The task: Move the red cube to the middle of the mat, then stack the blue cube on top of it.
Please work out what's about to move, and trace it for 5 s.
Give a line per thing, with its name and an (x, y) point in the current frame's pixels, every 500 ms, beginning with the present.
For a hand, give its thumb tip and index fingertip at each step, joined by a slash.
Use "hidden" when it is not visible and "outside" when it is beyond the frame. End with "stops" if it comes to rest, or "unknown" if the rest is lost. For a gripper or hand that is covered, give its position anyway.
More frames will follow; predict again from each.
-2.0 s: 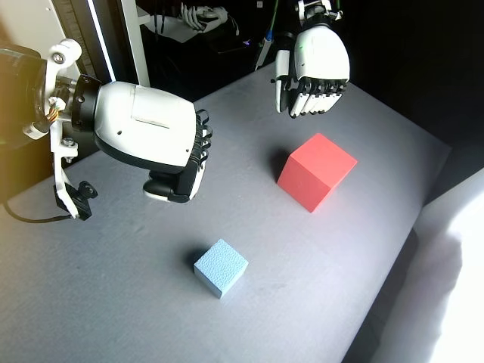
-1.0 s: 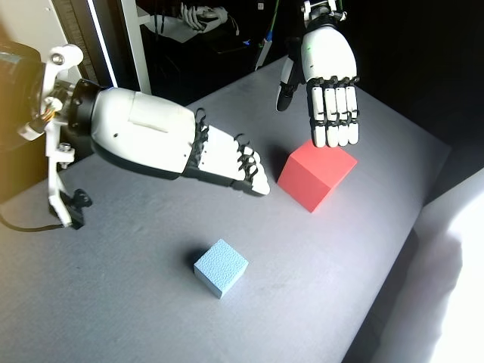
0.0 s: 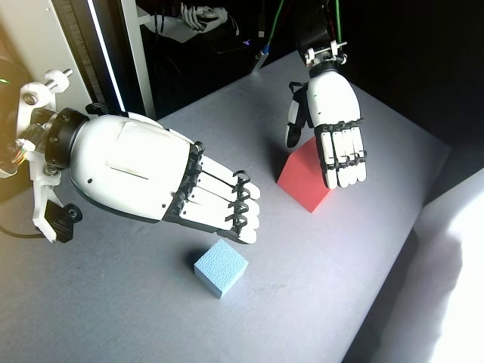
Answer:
red cube: (316, 172) (317, 173) (318, 175) (318, 175) (318, 175) (314, 167) (307, 165) (299, 165) (279, 176) (277, 188) (284, 193)
left robot hand: (192, 153)/(258, 193) (192, 152)/(259, 192) (192, 151)/(259, 191) (192, 151)/(259, 192) (190, 157)/(262, 195) (189, 158)/(259, 197) (190, 158)/(259, 197) (192, 162)/(265, 203) (193, 166)/(267, 210) (193, 167)/(268, 213) (217, 182)/(281, 231)
right robot hand: (290, 146)/(332, 187) (296, 150)/(339, 194) (302, 154)/(346, 200) (302, 154)/(344, 201) (303, 154)/(343, 200) (299, 150)/(341, 197) (293, 146)/(339, 193) (284, 145)/(334, 194) (265, 153)/(309, 205) (262, 164)/(305, 216) (269, 169)/(313, 220)

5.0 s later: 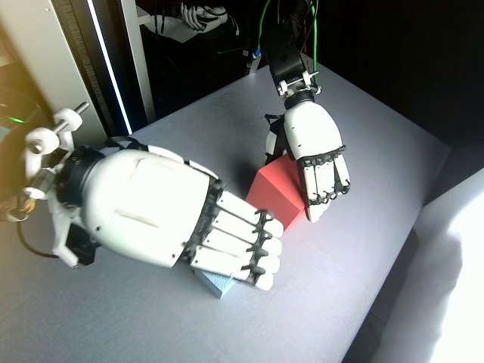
light blue cube: (221, 268) (221, 268) (221, 268) (221, 268) (221, 268) (221, 267) (220, 265) (219, 262) (219, 260) (223, 257) (227, 255)
left robot hand: (217, 182)/(281, 231) (218, 186)/(278, 237) (214, 192)/(270, 244) (213, 197)/(268, 251) (214, 205)/(267, 261) (222, 208)/(270, 266) (215, 219)/(262, 268) (208, 230)/(253, 270) (203, 239)/(247, 272) (205, 237)/(251, 270) (208, 235)/(255, 268)
right robot hand: (269, 169)/(313, 220) (270, 169)/(315, 220) (268, 169)/(322, 219) (252, 176)/(324, 219) (252, 172)/(329, 212) (267, 150)/(344, 196) (274, 134)/(341, 180) (280, 117)/(339, 165) (284, 103)/(334, 151) (277, 97)/(320, 143) (269, 91)/(305, 135)

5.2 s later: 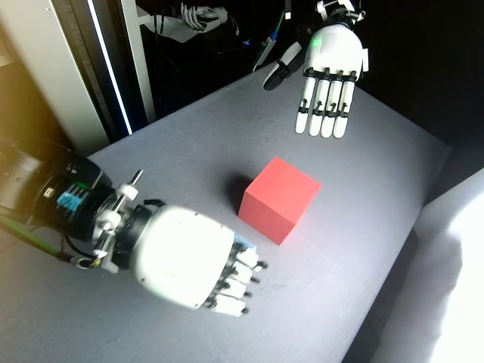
light blue cube: (228, 254) (256, 234) hidden hidden hidden hidden hidden (299, 171) (298, 172) hidden hidden
left robot hand: (209, 234)/(257, 267) (235, 218)/(287, 248) (256, 214)/(311, 236) (267, 200)/(321, 214) (276, 183)/(327, 190) (286, 166)/(334, 166) (295, 158)/(345, 161) (283, 155)/(332, 163) (279, 155)/(334, 165) (268, 141)/(350, 158) (262, 129)/(369, 160)
right robot hand: (266, 88)/(299, 132) (267, 89)/(304, 132) (268, 89)/(302, 131) (270, 90)/(302, 131) (271, 90)/(302, 131) (273, 91)/(303, 131) stops

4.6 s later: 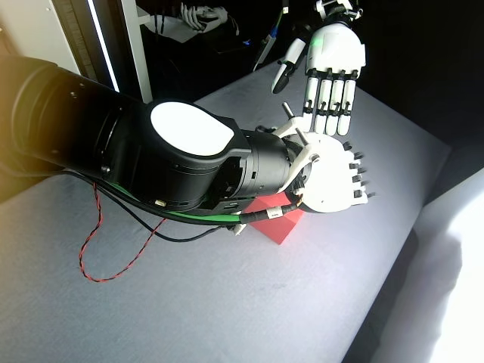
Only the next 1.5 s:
left robot hand: (265, 136)/(356, 157) (261, 127)/(372, 160) (239, 149)/(315, 181) (216, 171)/(259, 203)
right robot hand: (275, 92)/(306, 132) (275, 92)/(306, 132) (280, 97)/(304, 123) (285, 101)/(301, 115)

